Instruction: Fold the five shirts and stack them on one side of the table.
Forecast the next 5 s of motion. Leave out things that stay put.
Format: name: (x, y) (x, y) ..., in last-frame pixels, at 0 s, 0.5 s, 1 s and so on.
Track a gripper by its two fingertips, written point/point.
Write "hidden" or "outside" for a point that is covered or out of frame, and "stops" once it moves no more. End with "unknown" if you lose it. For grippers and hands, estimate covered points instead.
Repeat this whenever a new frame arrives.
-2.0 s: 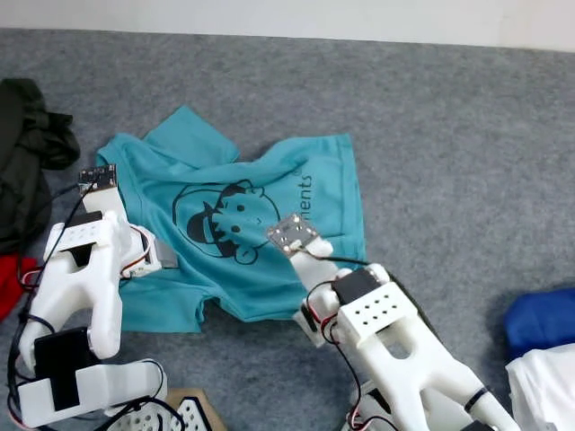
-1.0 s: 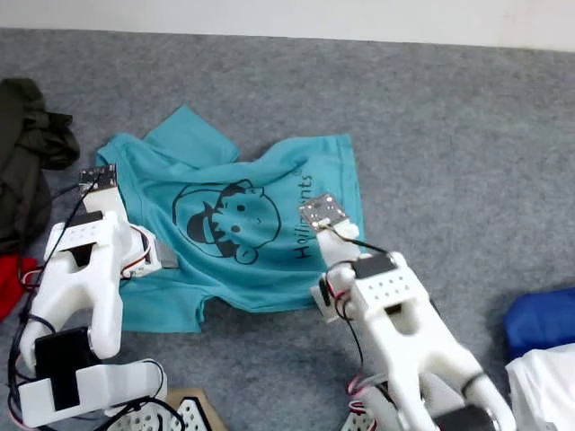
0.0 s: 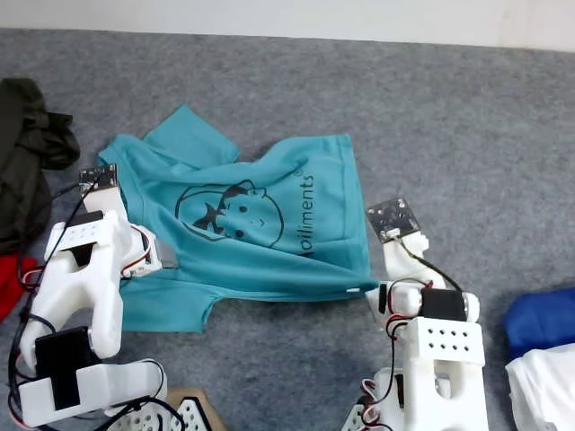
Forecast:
left gripper: (177, 267)/(125, 281) (176, 272)/(122, 284) (175, 276)/(120, 286) (165, 286)/(110, 295) (148, 300)/(97, 308) (140, 293)/(89, 304) (132, 287)/(83, 301) (128, 290)/(87, 304) (115, 286)/(108, 288) stops
right gripper: (377, 283)/(383, 281) (377, 294)/(383, 292) (377, 306)/(383, 304) (375, 313)/(382, 311) (371, 318)/(378, 316) (366, 327)/(373, 325) (360, 331)/(367, 329) (360, 333)/(367, 330) (351, 330)/(358, 328) (332, 330)/(341, 326) (324, 330)/(344, 318)

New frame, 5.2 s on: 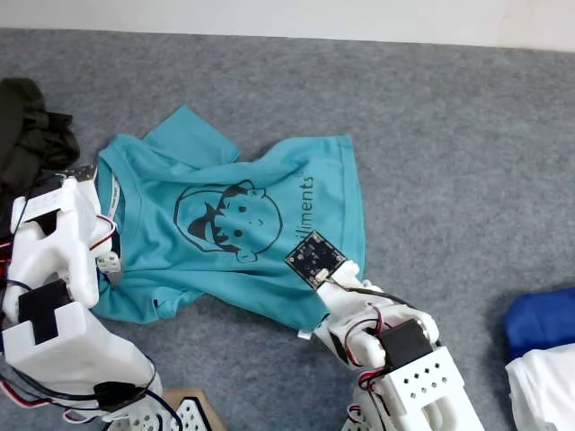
teal printed T-shirt: (226, 228) (226, 228) (226, 228) (227, 228) (228, 229) (228, 218) (231, 196) (233, 189) (234, 184) stops
left gripper: (117, 286)/(110, 287) (117, 286)/(110, 287) (117, 286)/(110, 287) (117, 286)/(110, 287) (118, 285)/(111, 286) (122, 239)/(115, 241) (118, 197)/(111, 198) (125, 170)/(119, 172) (135, 152)/(129, 154) (135, 148)/(119, 154) (129, 149)/(96, 163)
right gripper: (323, 330)/(349, 314) (321, 339)/(345, 318) (316, 339)/(337, 321) (313, 333)/(325, 326) (324, 330)/(331, 325) (341, 268)/(348, 265) (358, 205)/(364, 201) (361, 180)/(367, 177) (358, 166)/(365, 164) (355, 177)/(366, 174) (354, 201)/(373, 196)

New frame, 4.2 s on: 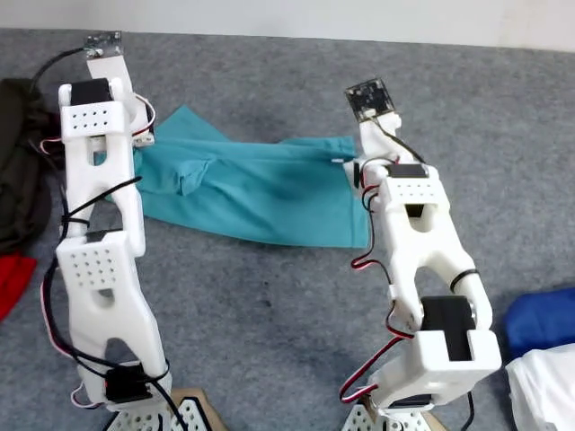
left gripper: (139, 147)/(133, 149) (133, 148)/(110, 158) (126, 149)/(87, 166) (128, 159)/(74, 178) (154, 194)/(97, 196) (150, 185)/(108, 193) (142, 183)/(129, 185) (141, 182)/(133, 184) (141, 182)/(134, 184) (141, 182)/(134, 184) (142, 200)/(134, 202)
right gripper: (355, 163)/(362, 161) (354, 187)/(369, 183) (354, 211)/(376, 204) (352, 231)/(381, 223) (349, 238)/(378, 229) (348, 237)/(375, 229) (342, 236)/(365, 228) (330, 241)/(352, 232) (328, 240)/(344, 233) (329, 237)/(338, 233) (334, 246)/(341, 244)

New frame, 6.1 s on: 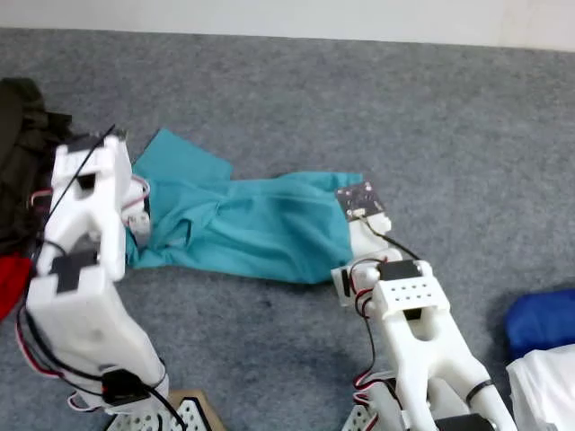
teal printed T-shirt: (235, 219) (233, 230) (231, 242) (229, 246) (228, 246) (228, 246) (228, 246) (228, 246) (228, 246) (228, 248) (229, 253)
left gripper: (143, 248)/(136, 250) (147, 259)/(118, 265) (151, 270)/(100, 280) (134, 266)/(72, 280) (143, 246)/(78, 257) (165, 213)/(105, 221) (178, 174)/(128, 181) (157, 173)/(136, 177) (147, 176)/(140, 178) (142, 200)/(135, 201) (136, 238)/(129, 239)
right gripper: (345, 275)/(352, 272) (347, 283)/(356, 280) (350, 292)/(360, 289) (354, 292)/(372, 287) (364, 288)/(388, 285) (369, 284)/(395, 282) (369, 277)/(395, 276) stops

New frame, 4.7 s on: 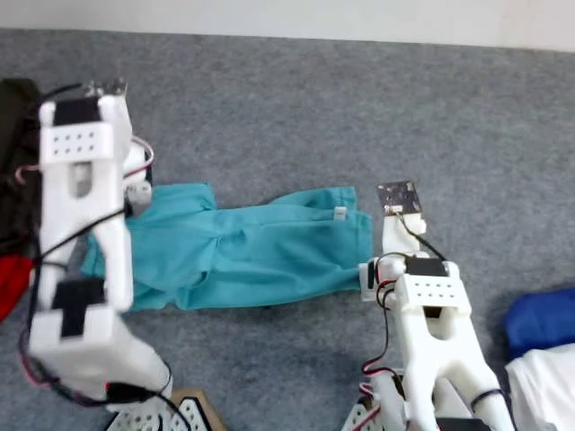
teal printed T-shirt: (227, 250) (231, 256) (234, 258) stops
left gripper: (138, 215)/(131, 215) (135, 253)/(128, 254) (151, 268)/(144, 269) (161, 278)/(154, 278) (161, 279)/(153, 279) (158, 280)/(151, 280) stops
right gripper: (369, 278)/(395, 277) (369, 278)/(395, 277) (333, 255)/(357, 249) (286, 224)/(304, 217) (236, 203)/(248, 198) (210, 212)/(219, 207) (195, 233)/(203, 228) (208, 255)/(215, 250) (213, 256)/(220, 251) (190, 247)/(197, 241) (199, 268)/(206, 263)

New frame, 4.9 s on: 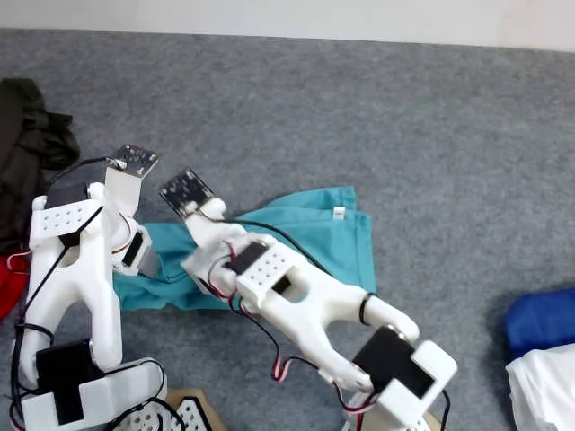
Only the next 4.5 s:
teal printed T-shirt: (236, 260) (237, 260) (237, 260) (237, 260) (237, 259) (237, 258) (237, 254) (236, 249) stops
left gripper: (155, 277)/(147, 277) (153, 277)/(146, 277) (149, 277)/(142, 277) (146, 277)/(139, 277) (144, 278)/(137, 278) (144, 279)/(137, 279) (147, 281)/(140, 280) (148, 281)/(141, 280) (148, 281)/(141, 280) (143, 264)/(131, 264)
right gripper: (196, 268)/(203, 262) (211, 269)/(218, 264) (305, 239)/(316, 235) (325, 235)/(343, 232) (340, 230)/(362, 229) (338, 223)/(353, 221) (340, 212)/(348, 211) (339, 201)/(347, 200) (345, 194)/(358, 193) (348, 205)/(367, 203)

